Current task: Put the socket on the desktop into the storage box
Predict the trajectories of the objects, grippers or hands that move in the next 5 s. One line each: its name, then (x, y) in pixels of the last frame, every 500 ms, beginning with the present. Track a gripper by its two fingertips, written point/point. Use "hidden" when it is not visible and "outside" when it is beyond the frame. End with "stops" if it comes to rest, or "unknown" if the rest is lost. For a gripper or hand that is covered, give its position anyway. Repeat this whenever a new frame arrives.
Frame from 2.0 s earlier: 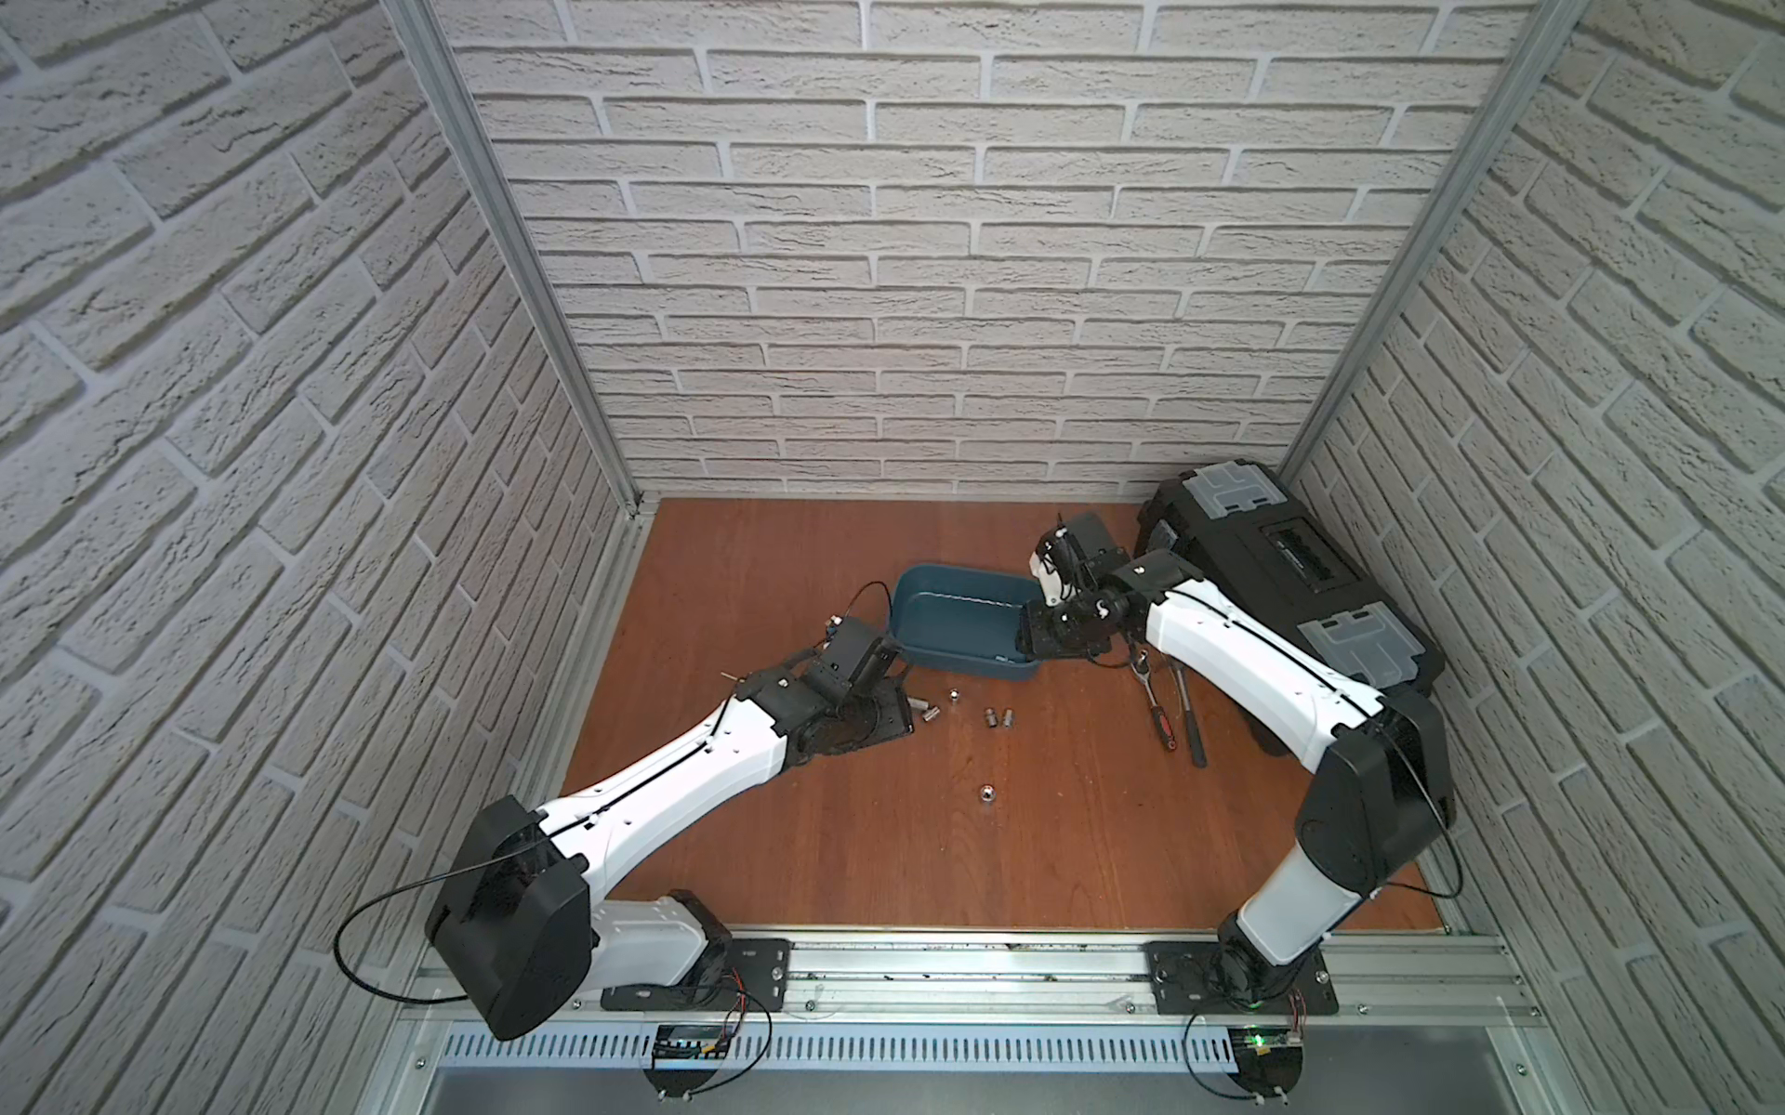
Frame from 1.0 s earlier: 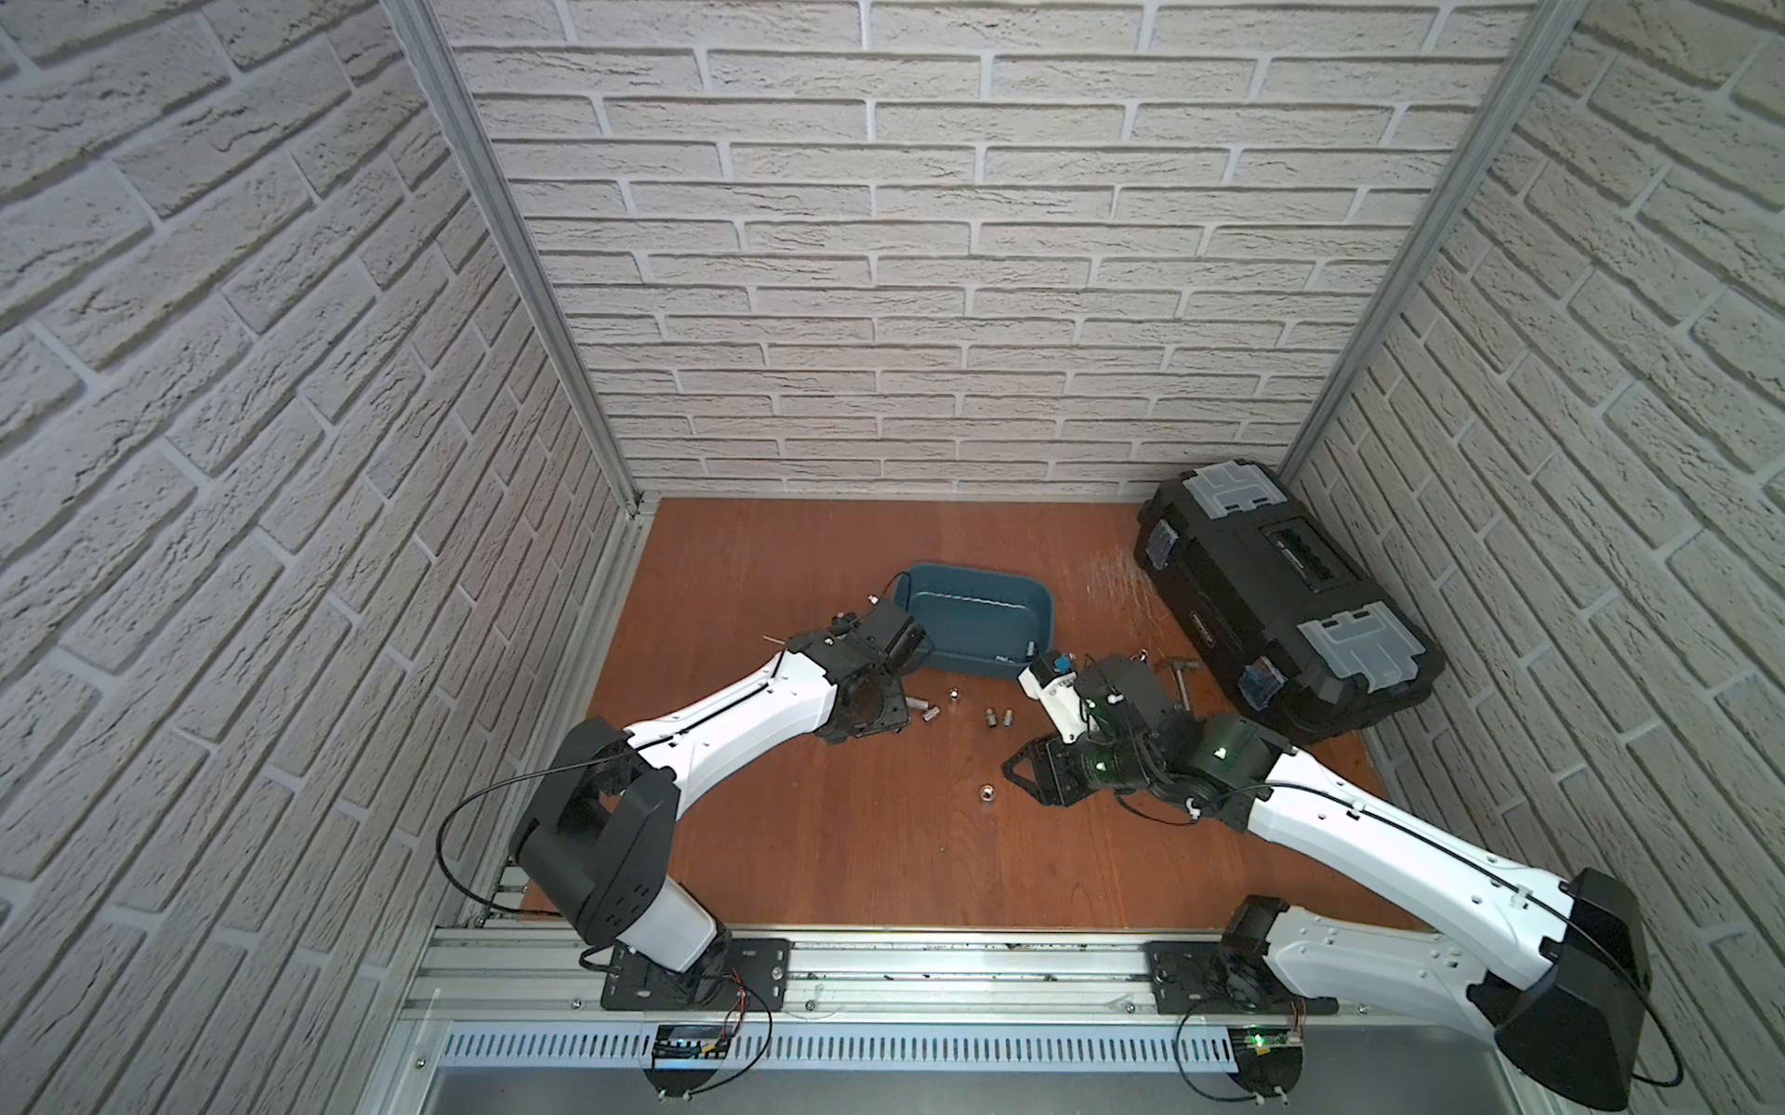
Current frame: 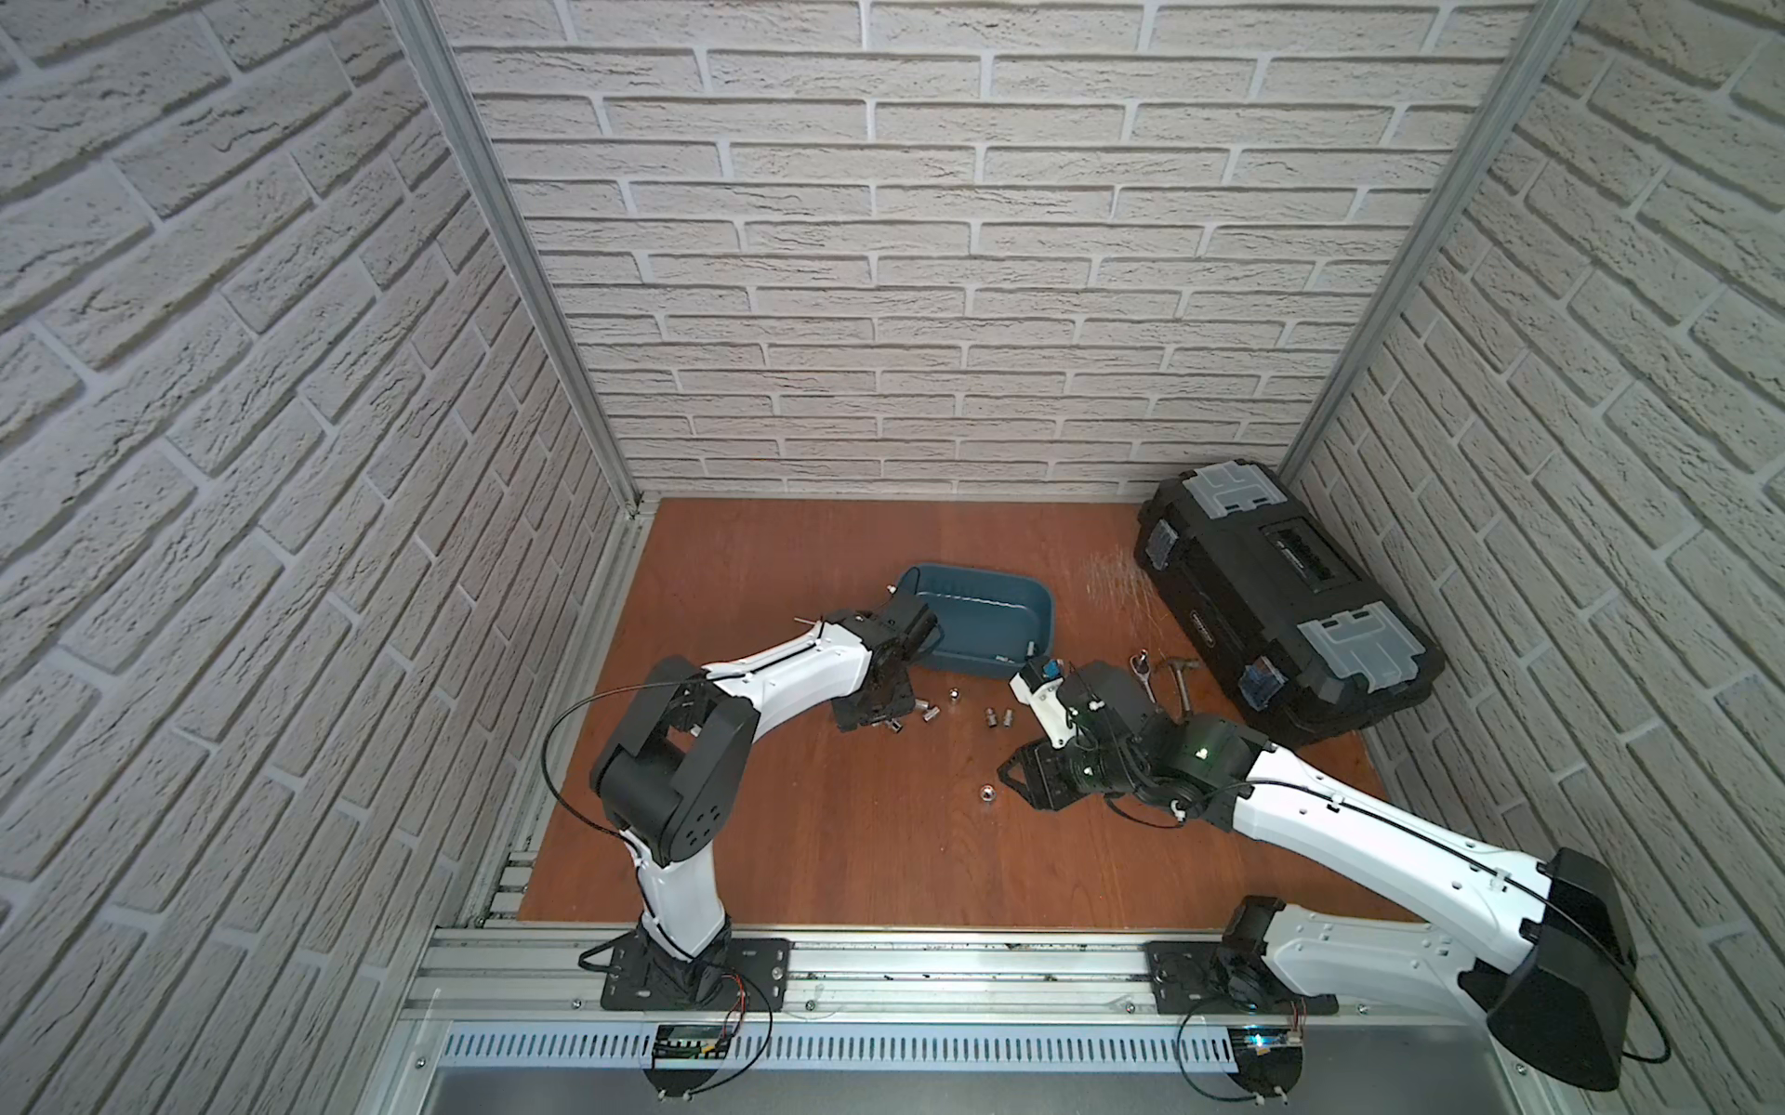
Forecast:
robot's left gripper: (855, 717)/(889, 707) (856, 722)/(887, 713) (860, 724)/(883, 716) (861, 726)/(885, 717) (865, 728)/(878, 723) (879, 689)/(893, 684) (918, 617)/(932, 612) (917, 603)/(930, 600) (914, 620)/(927, 617) (911, 623)/(935, 617) (923, 601)/(956, 596)
robot's right gripper: (1000, 776)/(1026, 764) (1003, 779)/(1029, 767) (1005, 781)/(1031, 769) (1005, 780)/(1032, 768) (1008, 783)/(1035, 771) (1008, 782)/(1035, 771) (1014, 754)/(1042, 745) (1025, 750)/(1055, 743) (1033, 752)/(1062, 746) (1035, 751)/(1065, 745) (1043, 746)/(1077, 738)

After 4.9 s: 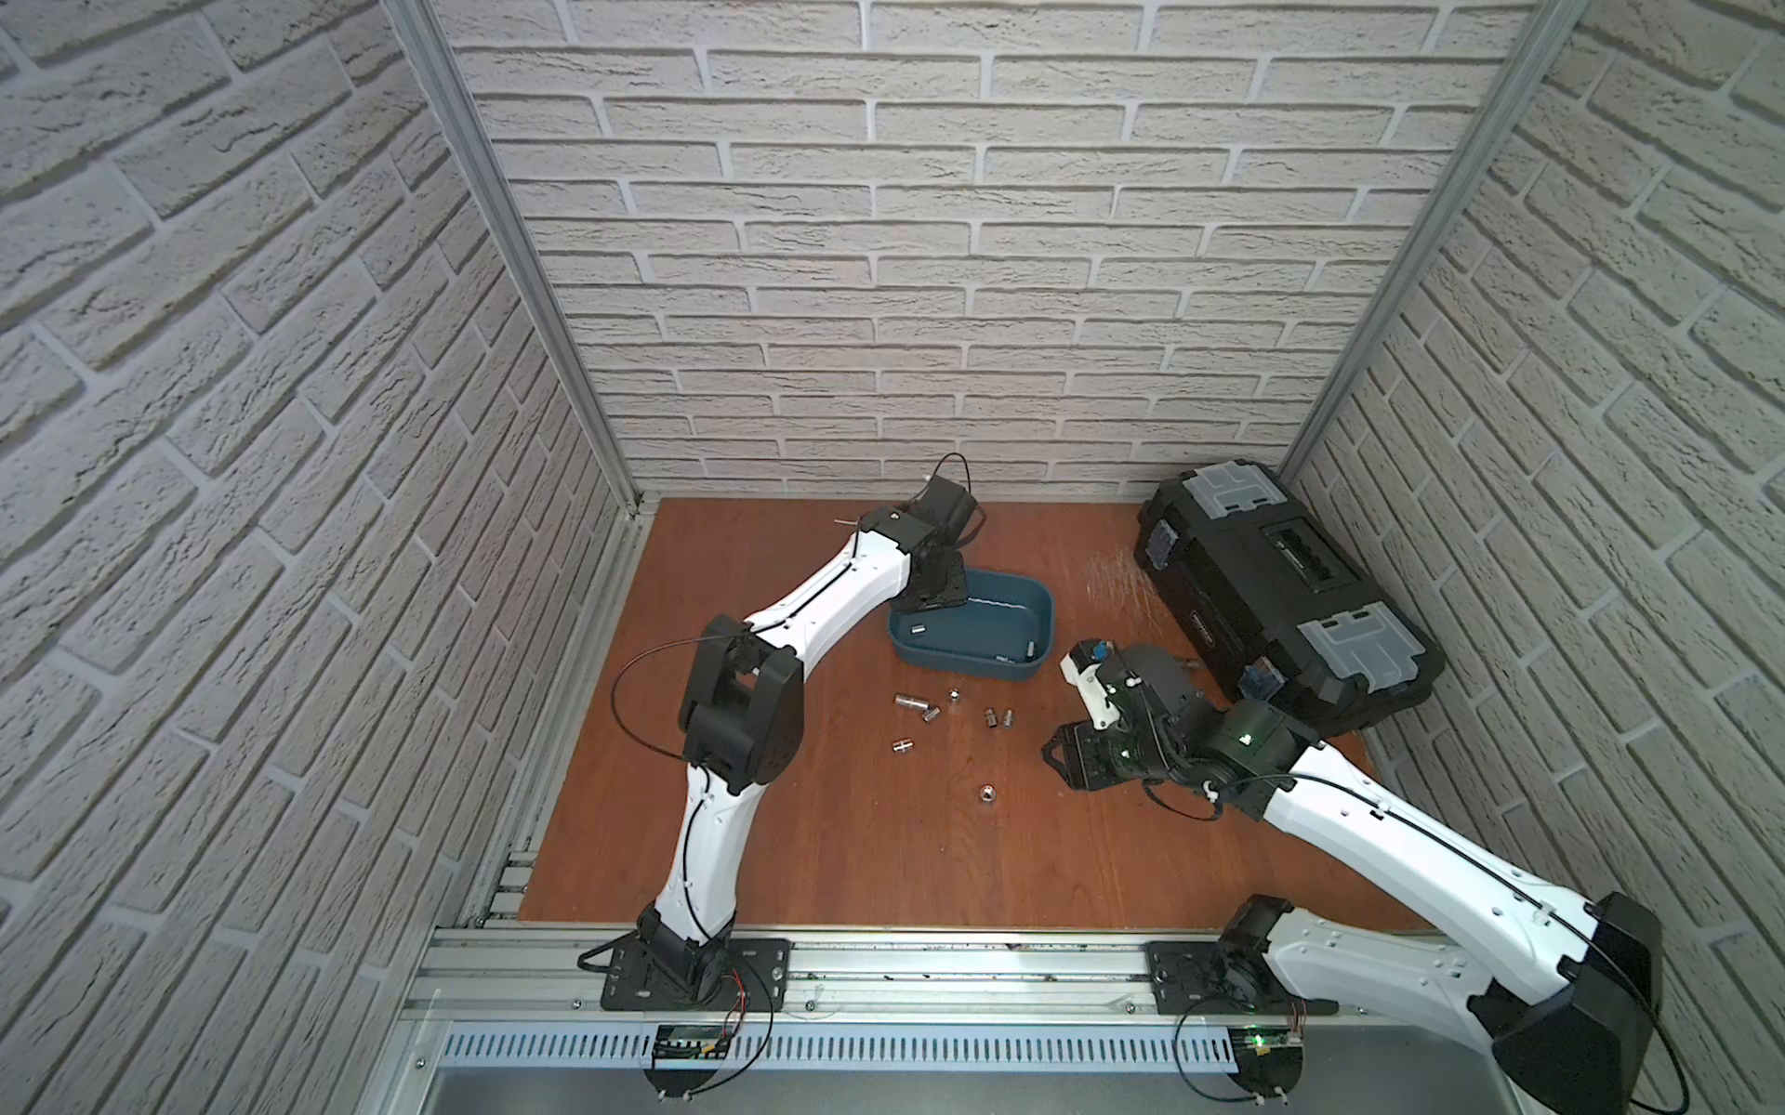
robot's left gripper: (924, 601)/(954, 596) (893, 644)/(930, 638) (845, 709)/(887, 697) (836, 752)/(878, 738) (839, 773)/(880, 758) (843, 775)/(884, 759) (844, 775)/(886, 759) (848, 773)/(889, 757) (864, 736)/(905, 718) (873, 710)/(913, 691) (873, 710)/(912, 691)
robot's right gripper: (1046, 753)/(1077, 746) (1026, 743)/(1061, 733) (992, 759)/(1027, 746) (978, 777)/(1013, 764) (975, 794)/(1005, 782) (975, 796)/(1001, 786) (976, 798)/(992, 792) (978, 793)/(992, 789) (972, 706)/(986, 702) (981, 642)/(994, 642) (981, 638)/(995, 639)

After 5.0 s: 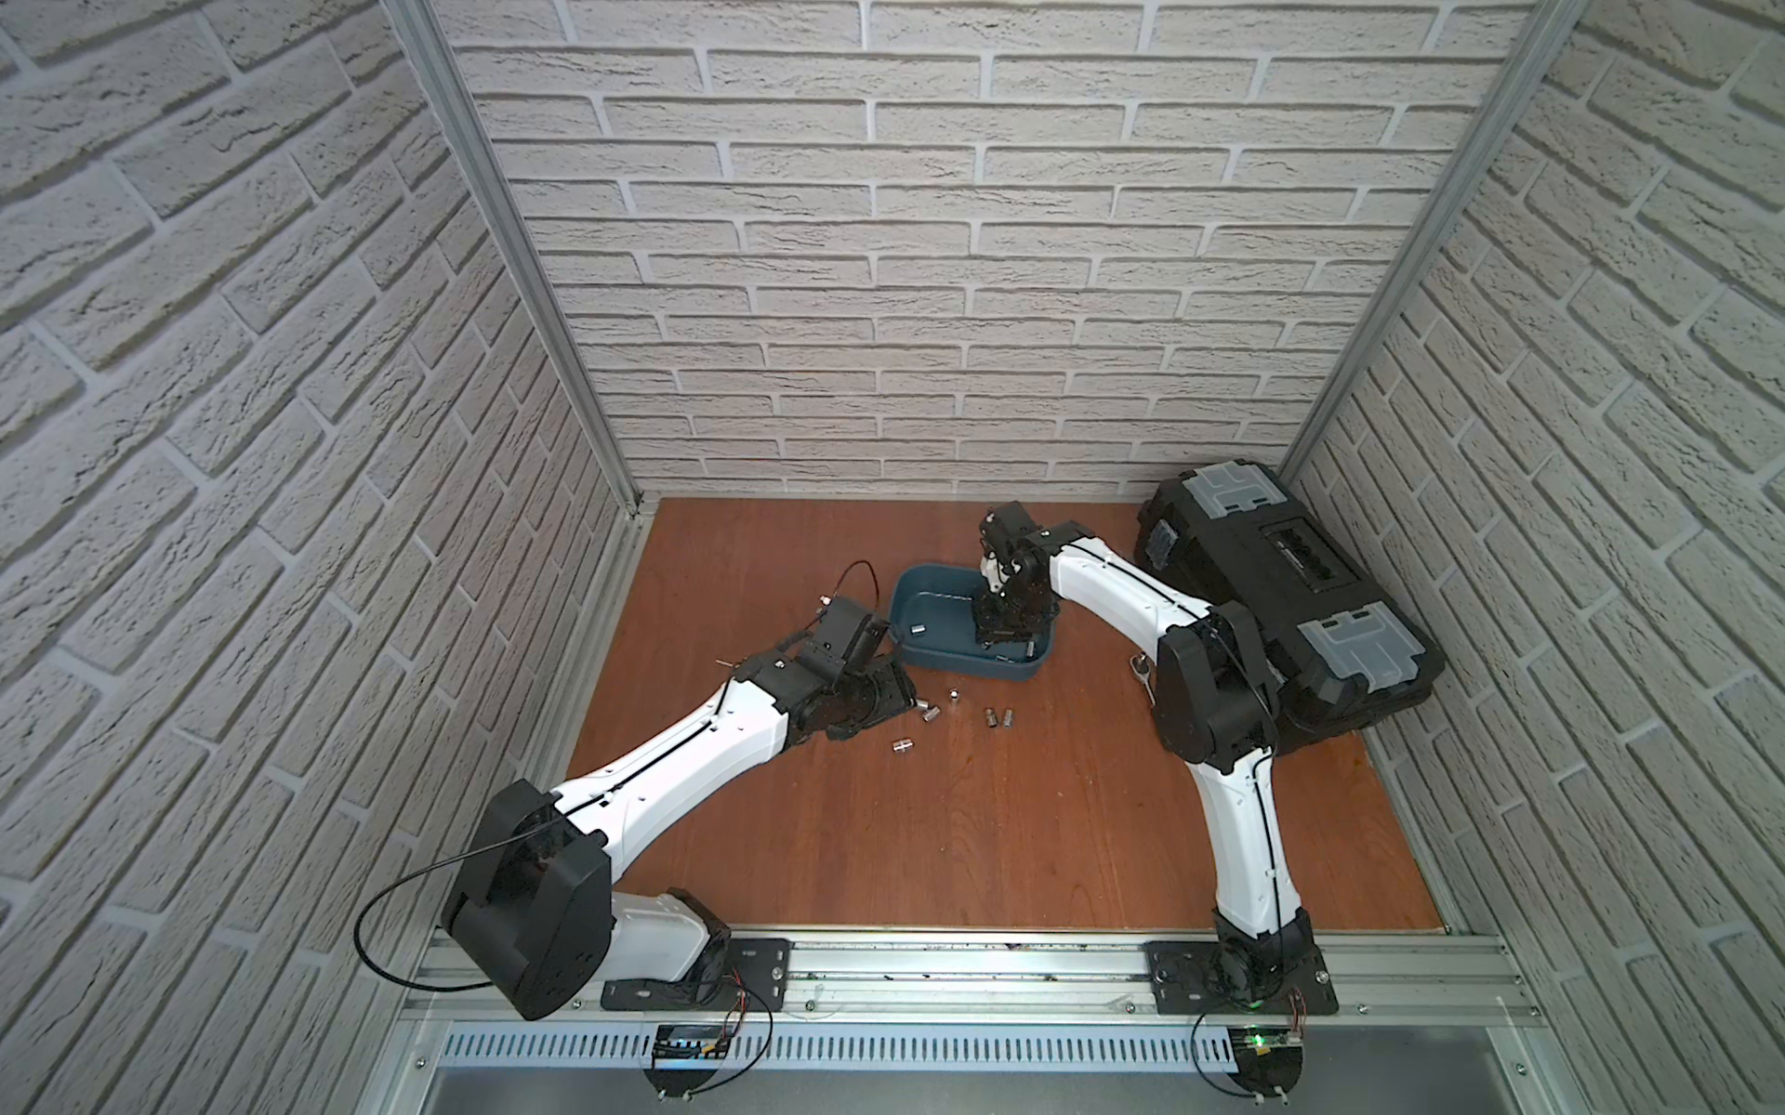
robot's left gripper: (873, 710)/(912, 691) (872, 712)/(912, 692) (869, 716)/(910, 699) (871, 729)/(914, 717) (876, 738)/(919, 729) (881, 740)/(920, 734) (882, 746)/(915, 742) (887, 748)/(917, 744) (890, 749)/(917, 746) (894, 750)/(913, 748) (903, 736)/(921, 734)
robot's right gripper: (981, 638)/(995, 639) (982, 643)/(1006, 645) (995, 629)/(1023, 631) (1009, 663)/(1037, 663) (1024, 729)/(1051, 726) (1028, 758)/(1055, 753) stops

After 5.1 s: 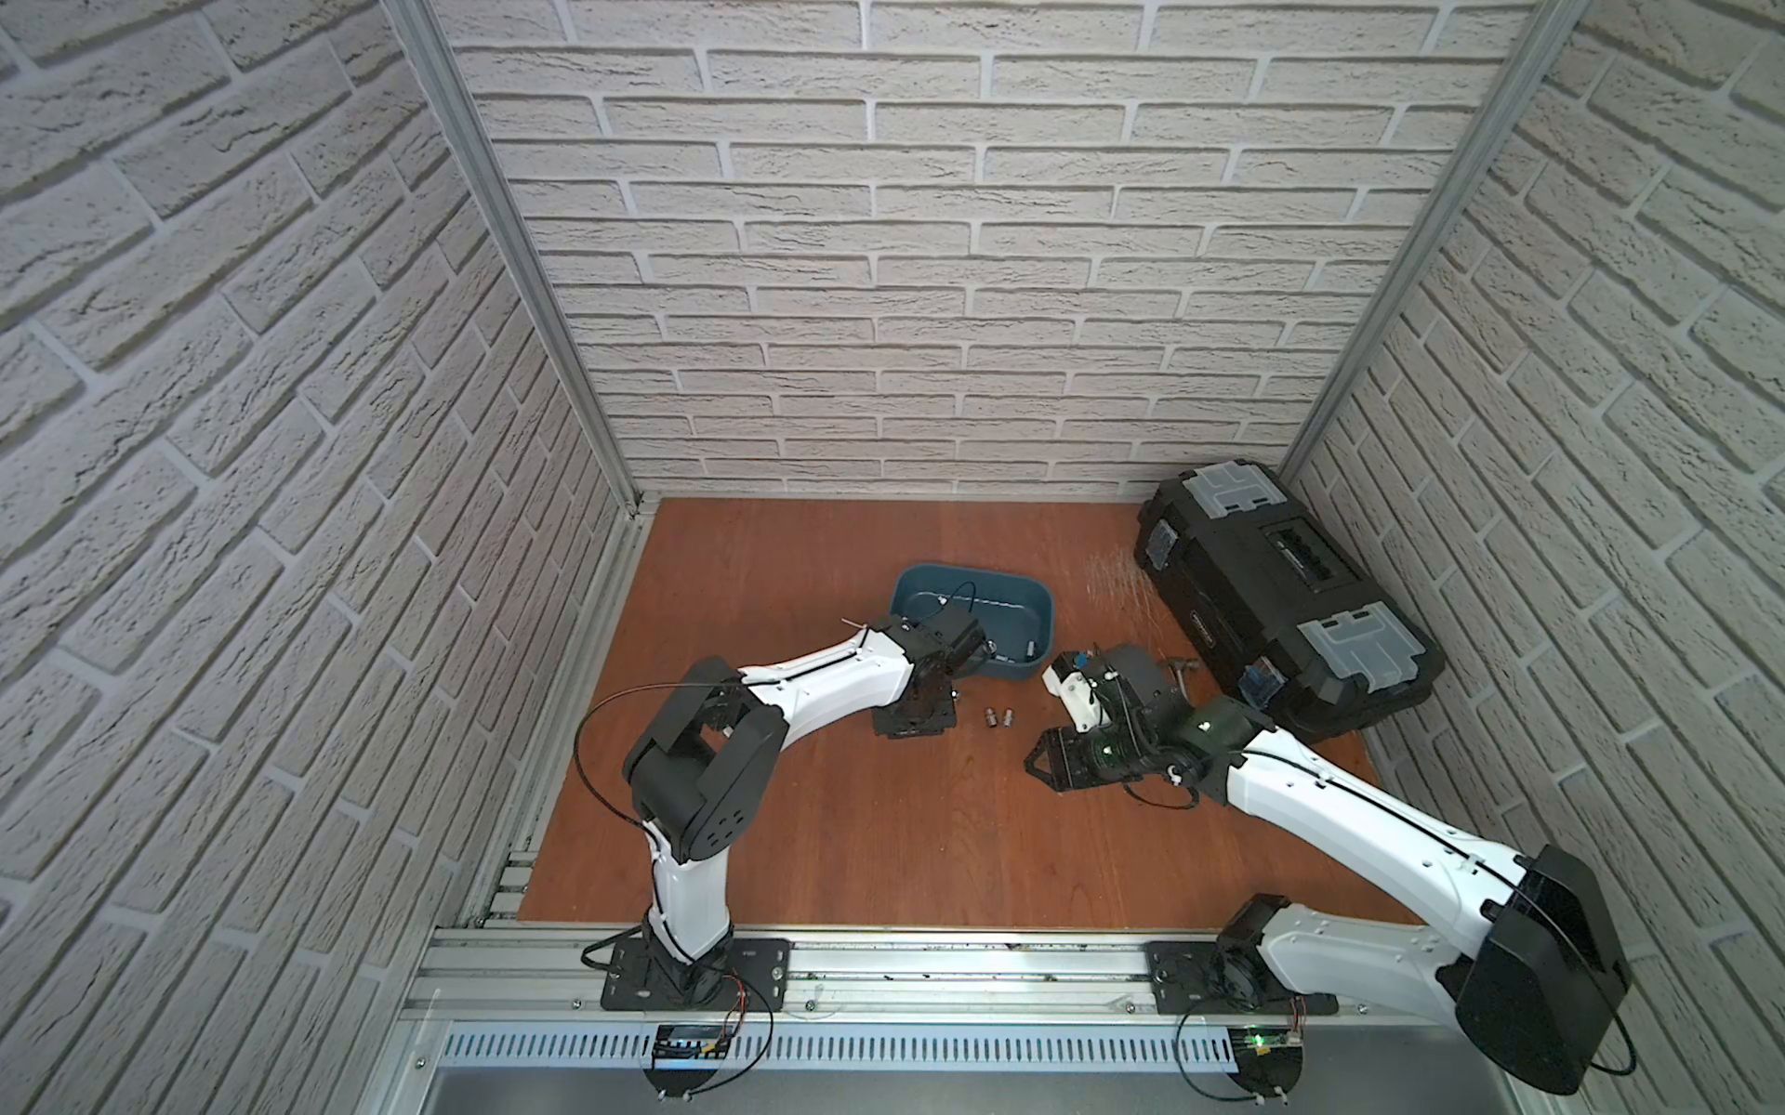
robot's left gripper: (907, 729)/(925, 726) (925, 679)/(943, 676) (926, 639)/(944, 635) (924, 623)/(940, 619) (919, 637)/(936, 633) (911, 637)/(942, 630) (915, 608)/(950, 601) (922, 645)/(960, 639) (903, 709)/(943, 704) (895, 735)/(934, 728) (899, 748)/(938, 741)
robot's right gripper: (1026, 767)/(1053, 763) (1017, 742)/(1043, 738) (1009, 725)/(1035, 722) (1003, 706)/(1029, 704) (1003, 706)/(1029, 704) (1004, 705)/(1030, 704) (1008, 705)/(1035, 703) (1020, 717)/(1050, 715) (1008, 731)/(1039, 726) (995, 723)/(1027, 717) (1000, 720)/(1024, 718)

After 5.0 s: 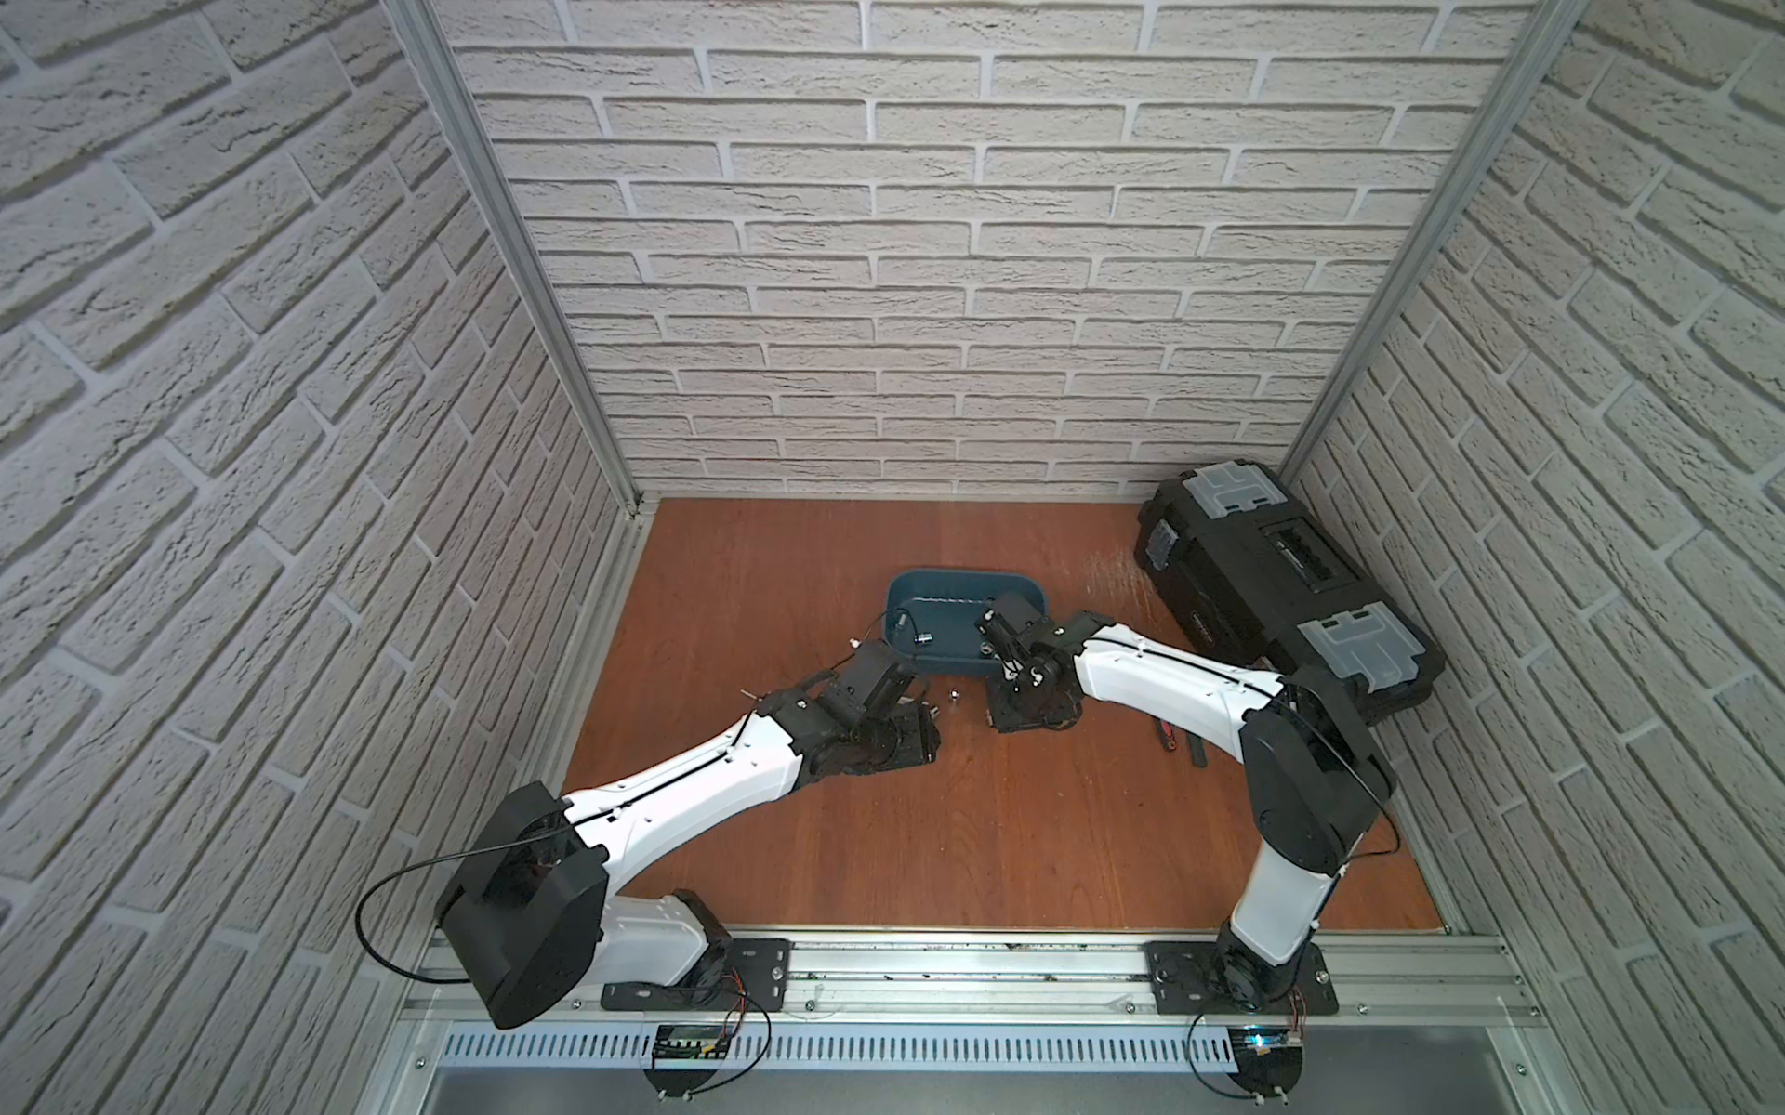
robot's left gripper: (900, 749)/(938, 741) (902, 750)/(941, 741) (904, 750)/(942, 742) (904, 750)/(943, 742) (903, 750)/(942, 742) (906, 728)/(944, 718) (899, 697)/(935, 684) (897, 687)/(933, 672) (896, 688)/(931, 673) (894, 692)/(930, 677) (882, 699)/(920, 684)
robot's right gripper: (1000, 720)/(1024, 718) (1001, 712)/(1021, 711) (1002, 713)/(1017, 713) (1003, 719)/(1014, 718) (1005, 721)/(1014, 721) (1004, 687)/(1014, 687) (990, 625)/(1000, 625) (978, 615)/(986, 615) (978, 637)/(986, 637) (975, 637)/(996, 639) (989, 631)/(1015, 631)

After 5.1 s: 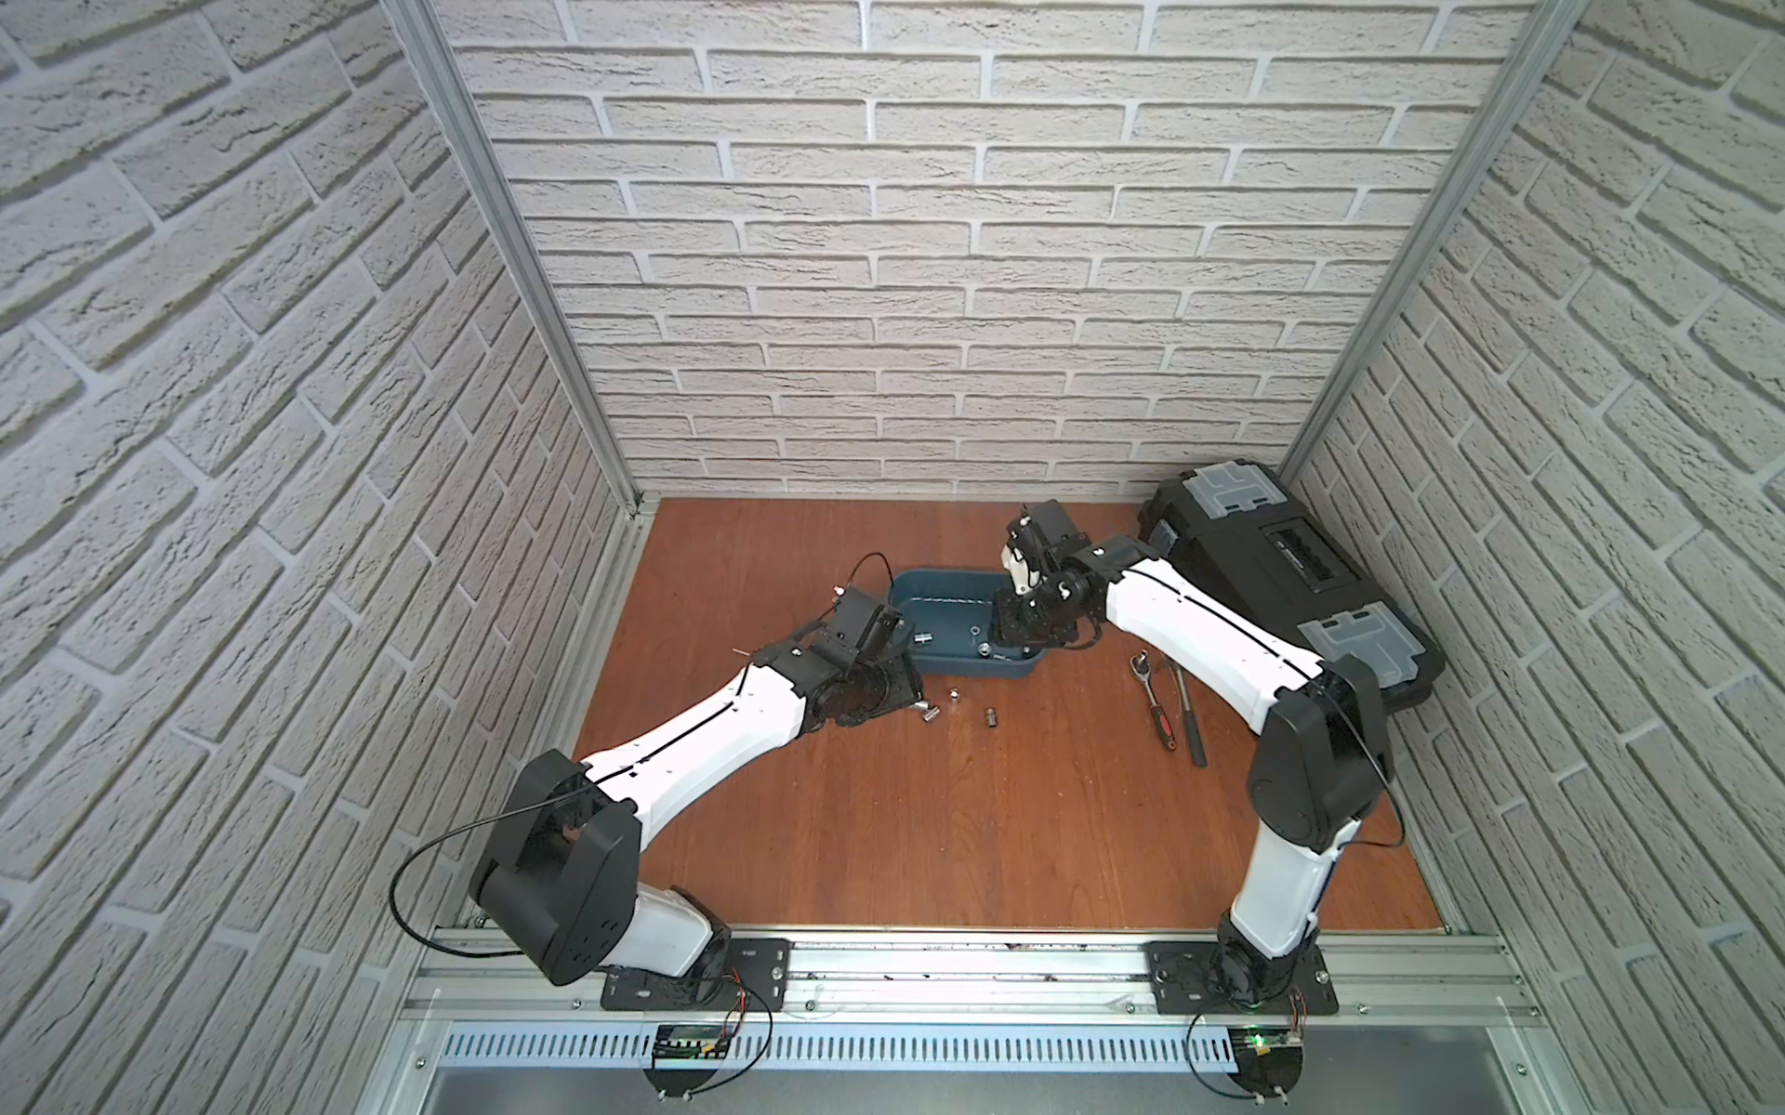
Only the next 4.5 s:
long metal socket: (912, 702) (912, 702) (912, 702) (912, 702) (912, 702) (912, 702) (914, 709) (909, 715) (909, 700) (923, 661)
robot's left gripper: (881, 698)/(919, 683) (880, 703)/(919, 689) (881, 704)/(920, 692) (886, 704)/(922, 691) (890, 707)/(923, 692) (893, 709)/(920, 696) (896, 708)/(914, 699) (898, 707)/(909, 702) (898, 689)/(909, 684) (907, 657)/(918, 652)
robot's right gripper: (991, 637)/(1016, 637) (1011, 691)/(1038, 690) (1026, 730)/(1054, 727) (1038, 746)/(1066, 744) stops

